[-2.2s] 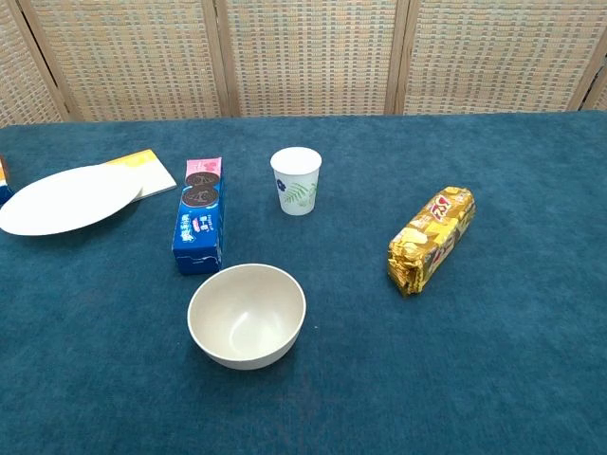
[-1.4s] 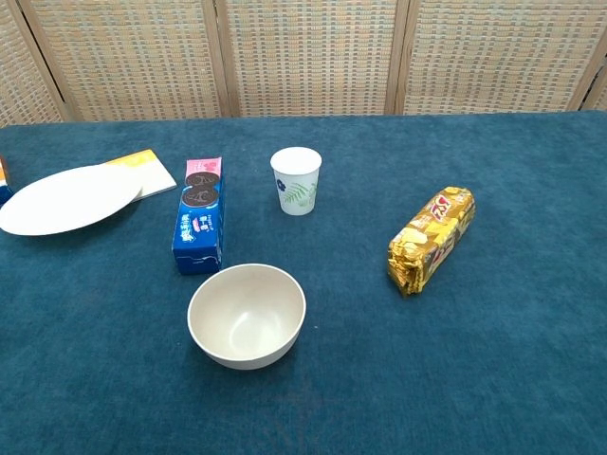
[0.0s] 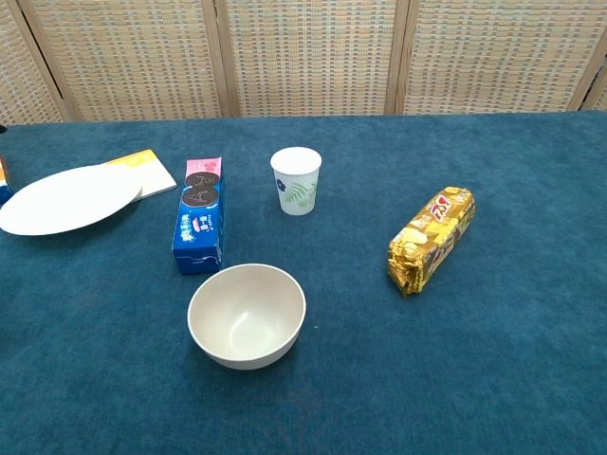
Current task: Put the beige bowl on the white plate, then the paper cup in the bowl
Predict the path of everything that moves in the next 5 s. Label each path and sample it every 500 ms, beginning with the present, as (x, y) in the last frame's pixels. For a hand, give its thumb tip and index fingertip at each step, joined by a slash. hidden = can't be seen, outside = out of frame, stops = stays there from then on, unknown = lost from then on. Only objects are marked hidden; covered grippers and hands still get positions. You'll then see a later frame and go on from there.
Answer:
beige bowl: (247, 317) (247, 317) (247, 317) (247, 317) (247, 316) (242, 303) (212, 256) (124, 166) (34, 145) (25, 158) (33, 170)
five-fingered robot hand: outside (37, 299)/(84, 248) (104, 312)/(144, 272) (155, 329)/(188, 297) (183, 337)/(203, 313) (198, 330)/(199, 318) (178, 293)/(173, 283) (92, 206)/(88, 194) (13, 181)/(12, 168) (5, 190)/(2, 178) (15, 199)/(10, 187)

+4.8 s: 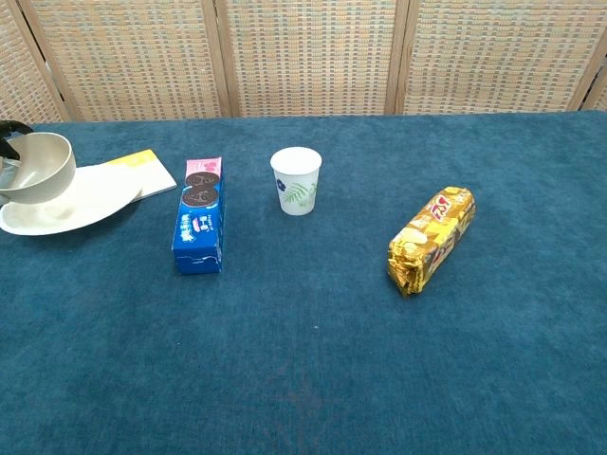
beige bowl: (29, 168) (39, 173) (46, 183) (52, 182) stops
white paper cup with floral print: (296, 180) (296, 180) (296, 180) (296, 180) (296, 180) (296, 180) (296, 180) (296, 180) (296, 180) (296, 180) (271, 154)
five-fingered robot hand: (9, 198)/(4, 186) (24, 200)/(19, 190) (29, 205)/(37, 191) (30, 174)/(47, 152) (36, 102)/(58, 78) (123, 121)/(146, 95) (198, 155)/(215, 127) (250, 173)/(267, 148) (283, 186)/(290, 164) (285, 189)/(290, 174) (263, 177)/(263, 165)

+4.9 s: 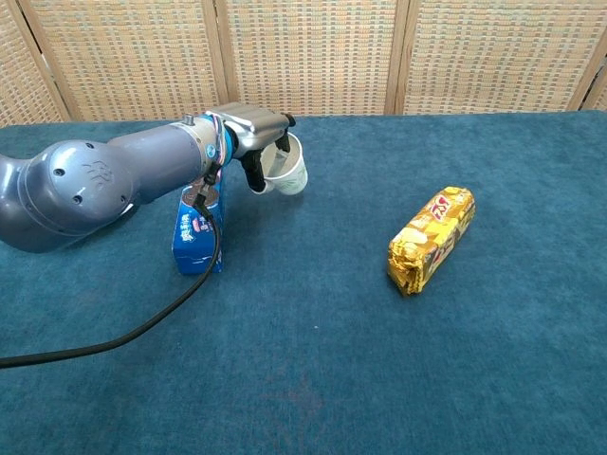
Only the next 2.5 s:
white paper cup with floral print: (282, 164) (229, 114) (55, 100) (11, 142) (36, 152) (45, 173)
five-fingered robot hand: (273, 187)/(272, 175) (223, 140)/(224, 125) (49, 127)/(46, 112) (5, 167)/(4, 154) (26, 175)/(25, 158) (28, 191)/(43, 157)

